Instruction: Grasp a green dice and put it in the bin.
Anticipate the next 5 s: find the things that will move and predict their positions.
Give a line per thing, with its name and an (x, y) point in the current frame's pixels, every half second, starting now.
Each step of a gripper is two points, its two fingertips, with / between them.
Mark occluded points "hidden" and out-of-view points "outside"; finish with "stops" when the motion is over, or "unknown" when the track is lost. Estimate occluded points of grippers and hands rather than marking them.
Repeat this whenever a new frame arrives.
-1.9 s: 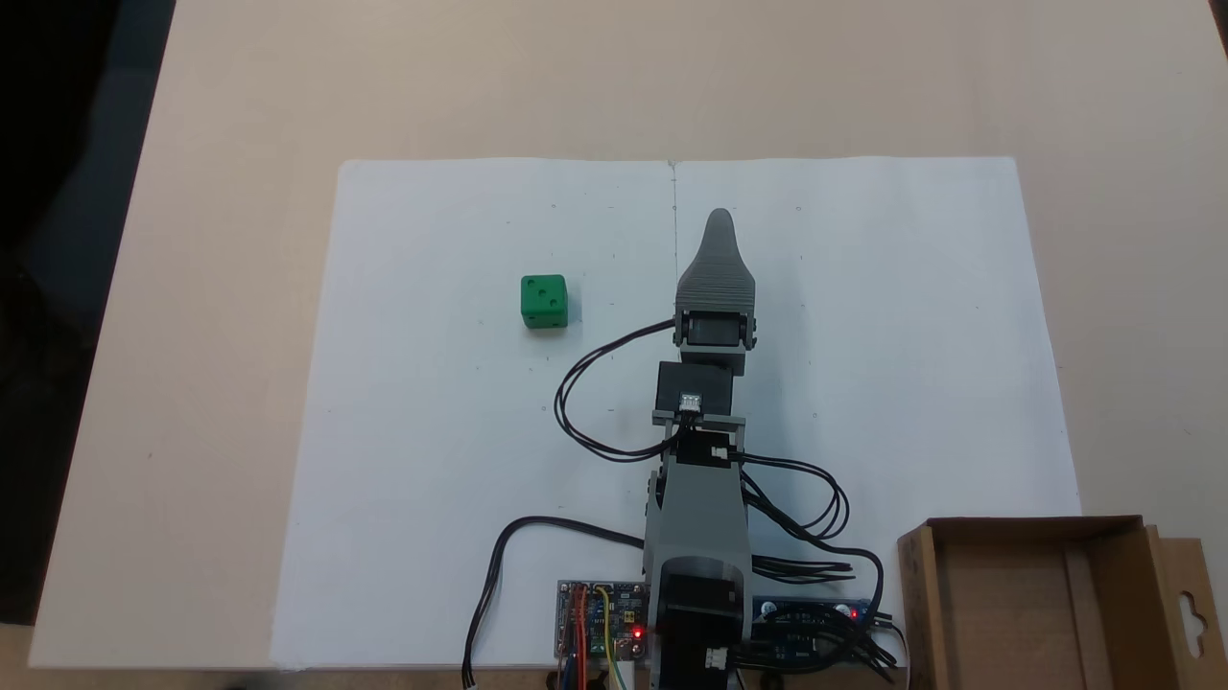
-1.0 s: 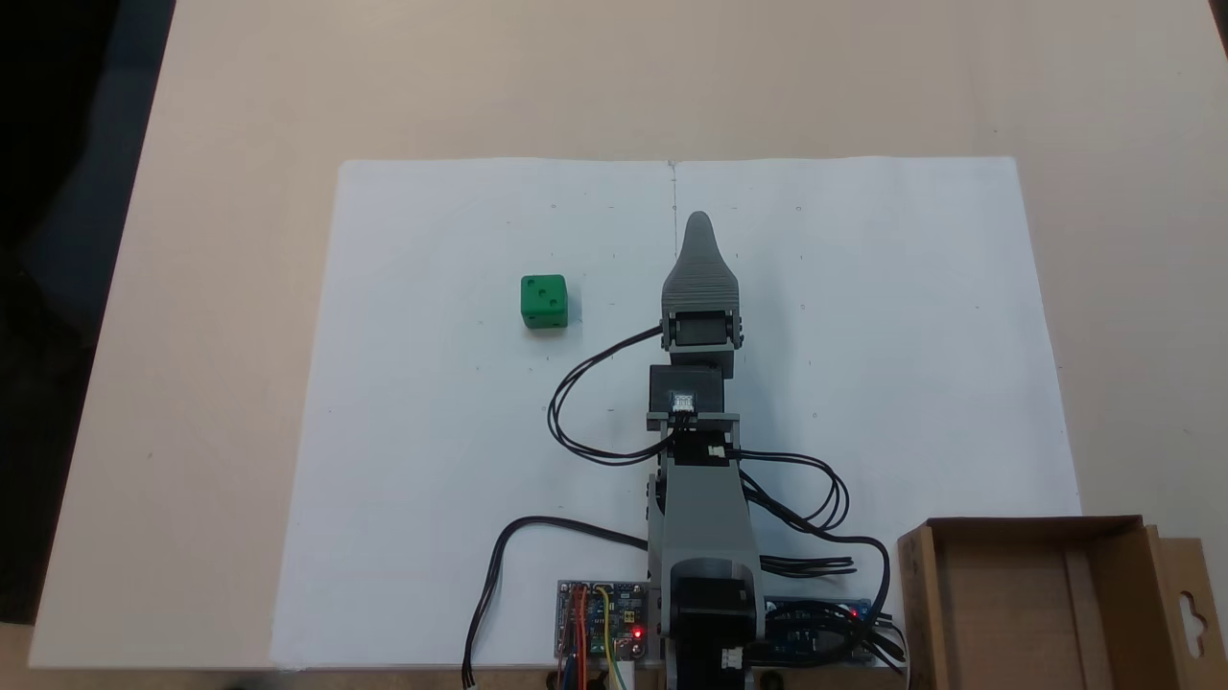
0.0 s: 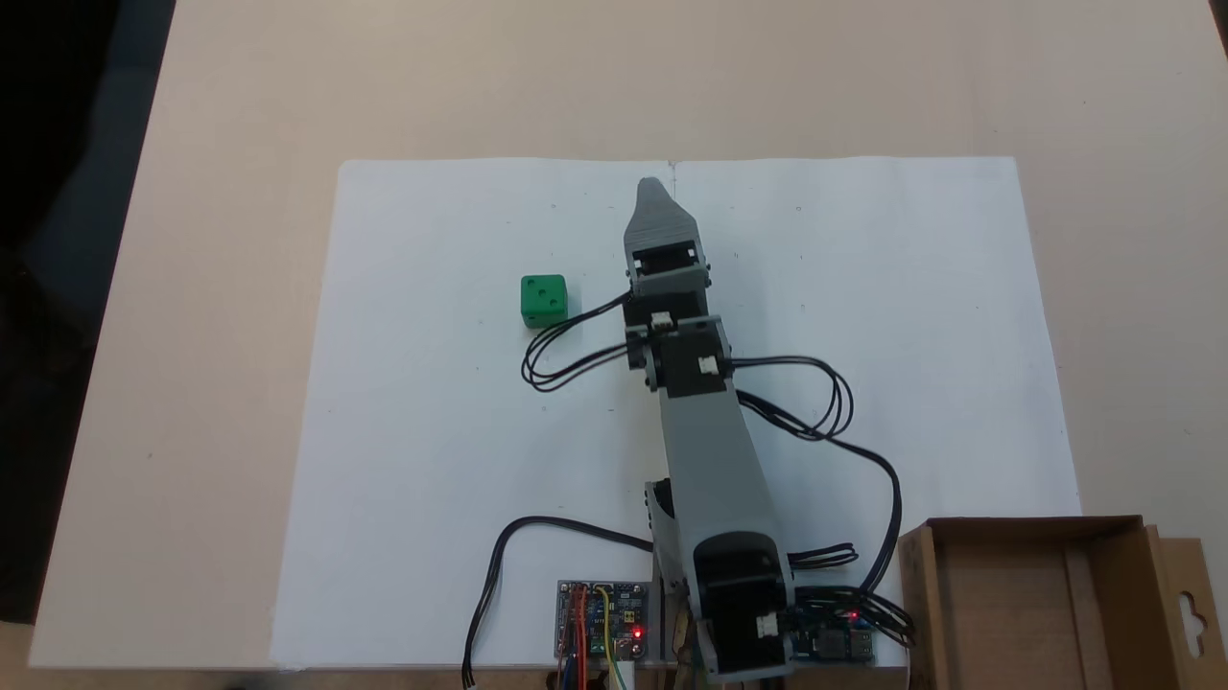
gripper: (643, 161)/(647, 215) (628, 181)/(620, 245) (600, 219)/(589, 281) (560, 227)/(551, 287) (532, 230)/(526, 288) (534, 234)/(526, 291) (529, 241)/(522, 296) (527, 248)/(521, 302) (529, 248)/(522, 303) (530, 255)/(523, 307) (536, 255)/(529, 300)

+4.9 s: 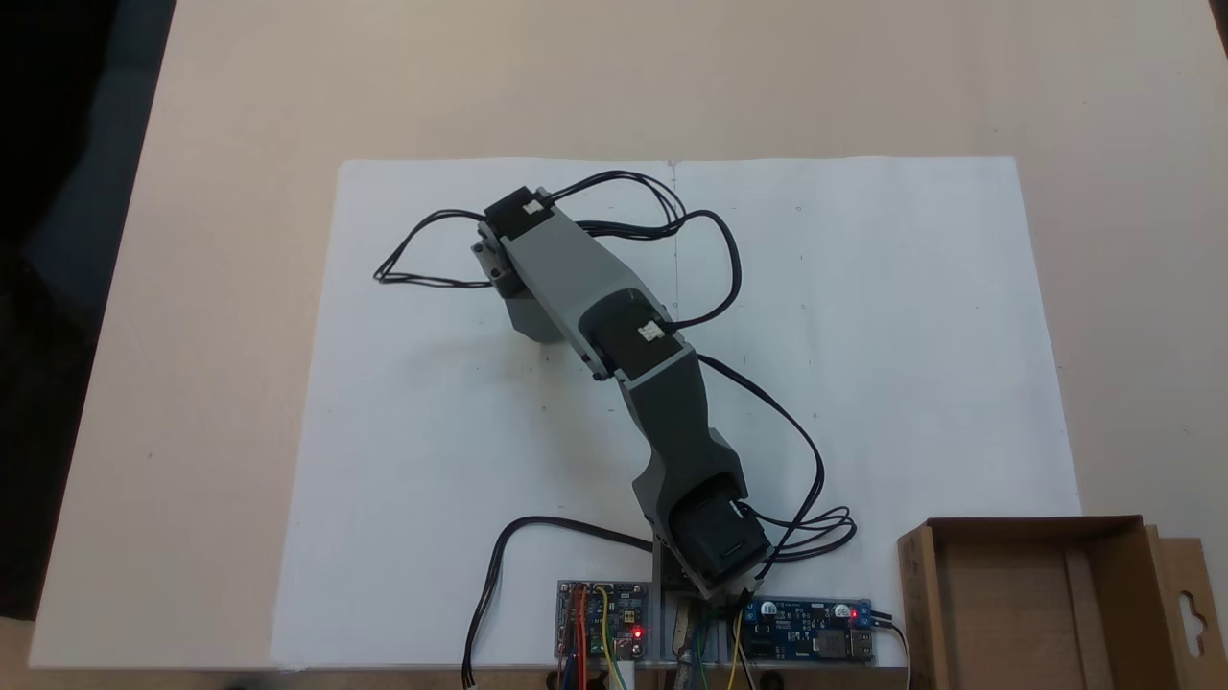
gripper: (534, 256)/(527, 302) (535, 262)/(529, 301) (528, 267)/(523, 304) (534, 265)/(529, 301) (538, 268)/(533, 297) (585, 213)/(575, 241) (759, 149)/(736, 176) (968, 218)/(935, 241) (1169, 354)/(1123, 369) outside/(1177, 580) (1139, 621)/(1092, 625)

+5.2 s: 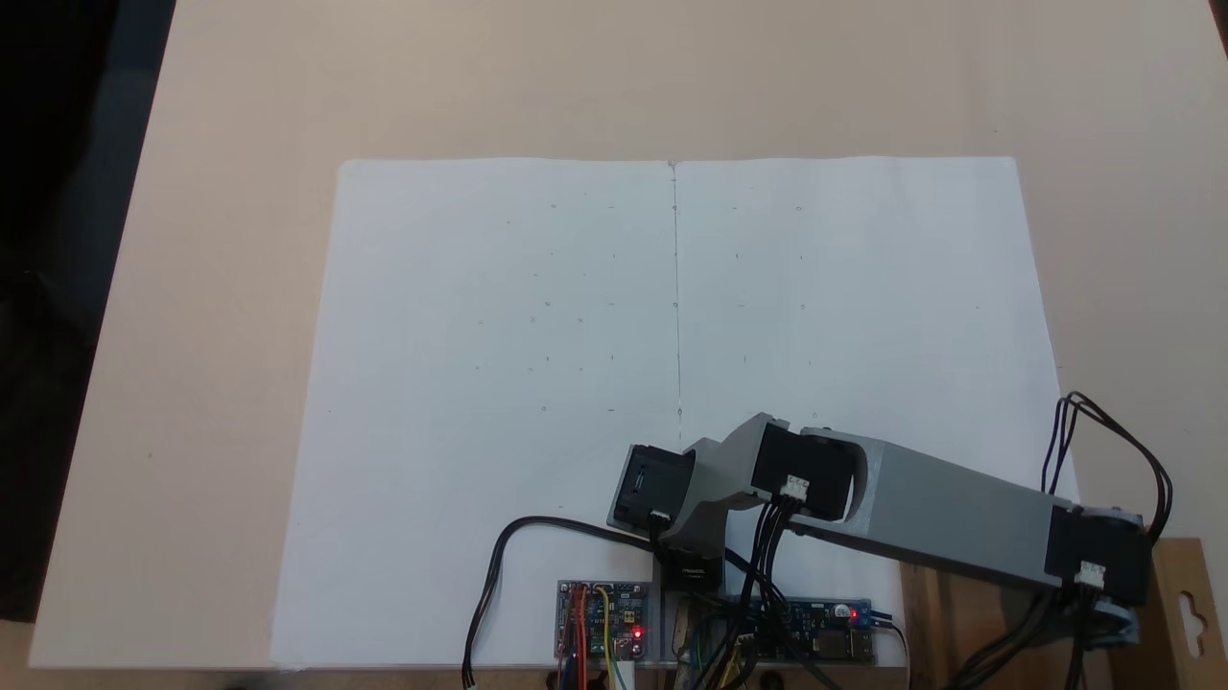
gripper: (1146, 620)/(1088, 625) (1185, 608)/(1092, 619) outside/(1165, 374) (1007, 62)/(956, 136) (705, 64)/(699, 142) (691, 154)/(687, 221) (686, 228)/(683, 287) (687, 244)/(683, 293) (696, 221)/(690, 256) (700, 216)/(693, 243) (700, 216)/(693, 243)

